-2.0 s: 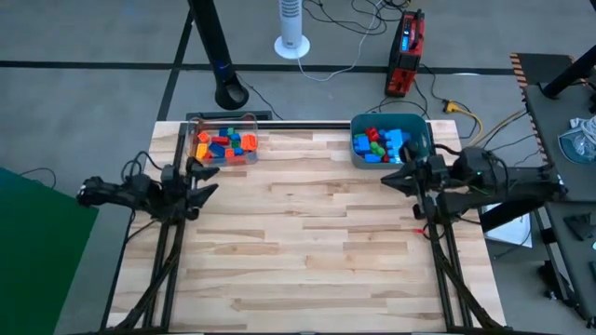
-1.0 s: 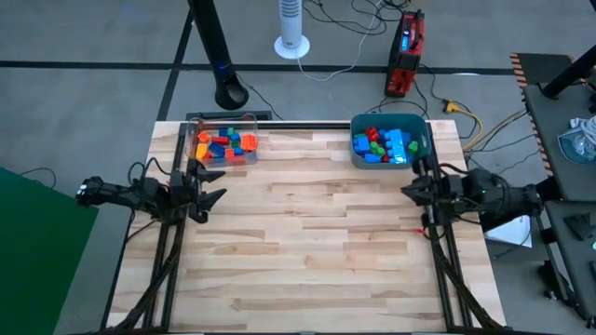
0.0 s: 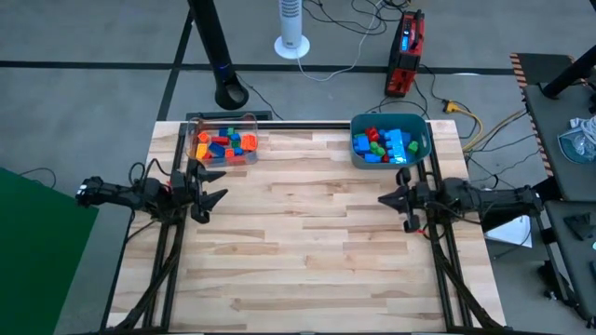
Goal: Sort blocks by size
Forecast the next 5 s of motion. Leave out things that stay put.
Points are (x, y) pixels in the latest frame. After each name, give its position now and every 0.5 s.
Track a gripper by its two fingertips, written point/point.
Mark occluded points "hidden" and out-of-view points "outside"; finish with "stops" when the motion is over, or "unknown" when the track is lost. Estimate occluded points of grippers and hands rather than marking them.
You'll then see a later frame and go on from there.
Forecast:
left gripper: (226, 173)/(228, 190) (226, 173)/(228, 189) (225, 172)/(227, 189) (229, 176)/(231, 192) (232, 179)/(234, 195) (232, 178)/(234, 195) (231, 176)/(234, 193) (234, 184)/(235, 203) (235, 198)/(233, 217) stops

